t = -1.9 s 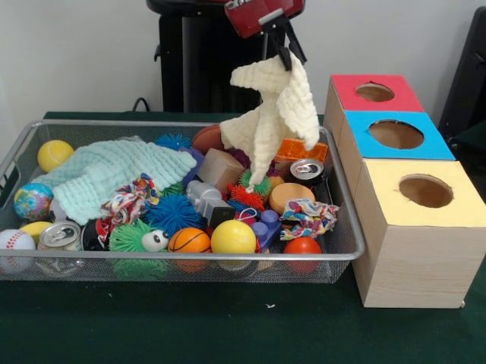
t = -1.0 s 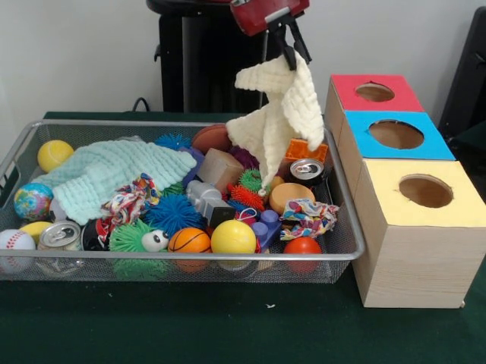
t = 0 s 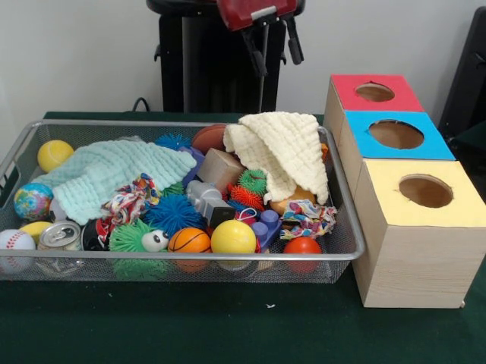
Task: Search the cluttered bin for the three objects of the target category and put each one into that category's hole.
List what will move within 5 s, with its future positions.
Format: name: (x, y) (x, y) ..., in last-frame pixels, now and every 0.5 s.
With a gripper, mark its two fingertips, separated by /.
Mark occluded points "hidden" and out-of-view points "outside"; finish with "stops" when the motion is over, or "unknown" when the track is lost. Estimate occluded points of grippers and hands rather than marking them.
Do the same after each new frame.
gripper: (293, 64)/(266, 73) (273, 69)/(249, 74) (243, 72)/(219, 73) (198, 72)/(170, 71) (162, 70)/(134, 67) (158, 90)/(131, 88) (166, 118)/(140, 118) (155, 119)/(130, 118) (145, 113)/(119, 110) (136, 113)/(110, 109) (113, 122)/(87, 117)

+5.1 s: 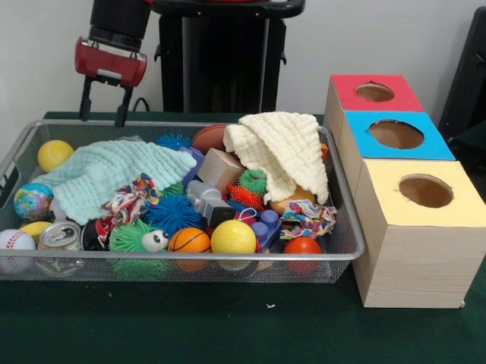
mint green cloth: (112, 174) (112, 174) (112, 174) (112, 175) (114, 176) (115, 179) (116, 175) (125, 164) (148, 152) (188, 138) (215, 126)
multicolored crumpled wrapper: (129, 202) (129, 202) (129, 202) (129, 202) (129, 202) (129, 202) (129, 202) (130, 201) (136, 193) (153, 179) (164, 173)
gripper: (111, 124)/(85, 119) (101, 132)/(75, 127) (97, 140)/(72, 136) (103, 153)/(78, 150) (110, 161)/(84, 160) (118, 167)/(96, 167) (108, 162)/(108, 162) (126, 144)/(126, 144) (163, 126)/(163, 126) (206, 111)/(206, 111) (228, 98)/(228, 98)

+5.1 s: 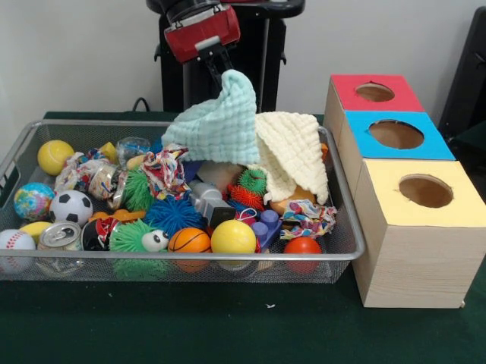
mint green cloth: (218, 124) (226, 118) (236, 108) (262, 103) (293, 105) (291, 164) (276, 189) (271, 192) stops
multicolored crumpled wrapper: (165, 172) (166, 171) (146, 180) stops
gripper: (232, 95)/(232, 95) (237, 86)/(237, 86) (234, 67)/(234, 67) (255, 58)/(255, 58) (307, 56)/(304, 56) (312, 50)/(284, 55) (295, 54)/(266, 56) (266, 56)/(241, 56) (193, 53)/(165, 49) (115, 51)/(85, 47) (129, 71)/(101, 69)

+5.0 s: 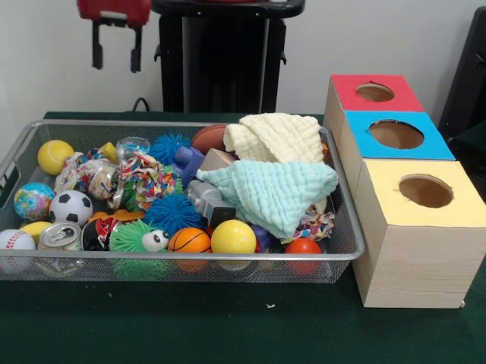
gripper: (126, 70)/(98, 67) (180, 99)/(156, 100) (183, 104)/(160, 105) (177, 105)/(154, 106) (174, 105)/(151, 106) (168, 104)/(145, 104) (162, 102)/(139, 102) (157, 107)/(134, 107) (159, 120)/(137, 120) (163, 129)/(142, 130) (137, 115)/(114, 115)

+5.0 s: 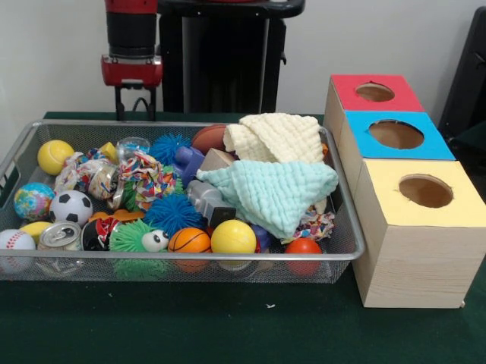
gripper: (149, 124)/(126, 124) (114, 93)/(89, 92) (133, 107)/(107, 106) (164, 135)/(138, 136) (172, 143)/(149, 145) (170, 142)/(147, 144) (159, 139)/(136, 141) (149, 139)/(126, 140) (136, 140)/(113, 139) (112, 139)/(88, 135) (99, 136)/(75, 132)

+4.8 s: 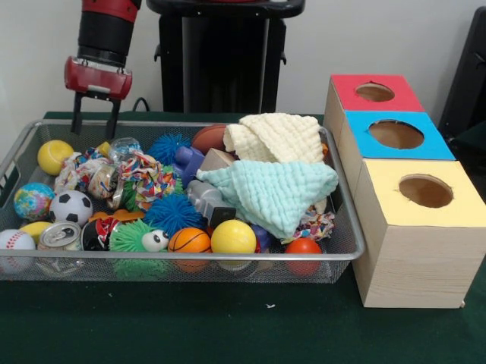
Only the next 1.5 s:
gripper: (101, 136)/(77, 133) (90, 138)/(65, 135) (97, 143)/(72, 142) (133, 138)/(108, 140)

